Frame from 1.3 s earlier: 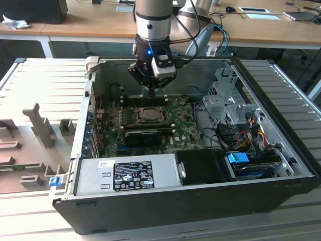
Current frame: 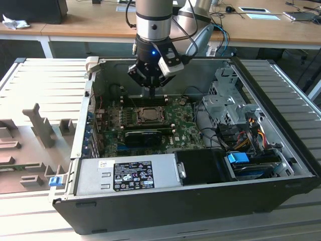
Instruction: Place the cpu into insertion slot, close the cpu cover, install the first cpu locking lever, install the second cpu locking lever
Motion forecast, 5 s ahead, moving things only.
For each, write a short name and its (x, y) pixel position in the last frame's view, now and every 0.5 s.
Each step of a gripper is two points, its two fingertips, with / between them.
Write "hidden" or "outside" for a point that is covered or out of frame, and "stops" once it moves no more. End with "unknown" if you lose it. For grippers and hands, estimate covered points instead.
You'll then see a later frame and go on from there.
gripper: (154, 98)/(154, 98) (154, 98)/(154, 98) (153, 98)/(153, 98) (146, 97)/(146, 97) (141, 98)/(141, 98) (140, 99)/(140, 99) (139, 100)/(139, 100) (137, 100)/(137, 100) (135, 100)/(135, 100) (131, 100)/(131, 100) (127, 100)/(127, 100)

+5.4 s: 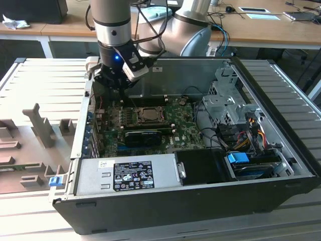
metal cpu locking lever: (133, 103) (133, 103) (134, 102) (137, 102) (141, 101) (146, 103) stops
gripper: (125, 100)/(125, 100) (125, 98)/(125, 98) (127, 96)/(127, 96) (131, 96)/(131, 96) (138, 96)/(138, 96) (145, 96)/(145, 96) (146, 96)/(146, 96) (146, 99)/(146, 99) (148, 100)/(148, 100) stops

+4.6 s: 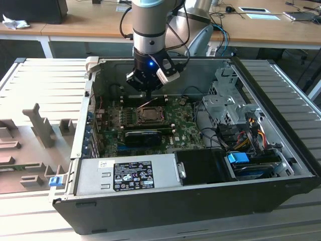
gripper: (150, 100)/(150, 100) (151, 100)/(151, 100) (152, 100)/(152, 100) (152, 100)/(152, 100) (152, 100)/(152, 100) (153, 101)/(153, 101) (154, 102)/(153, 102) (155, 103)/(154, 103) (155, 103)/(155, 103) stops

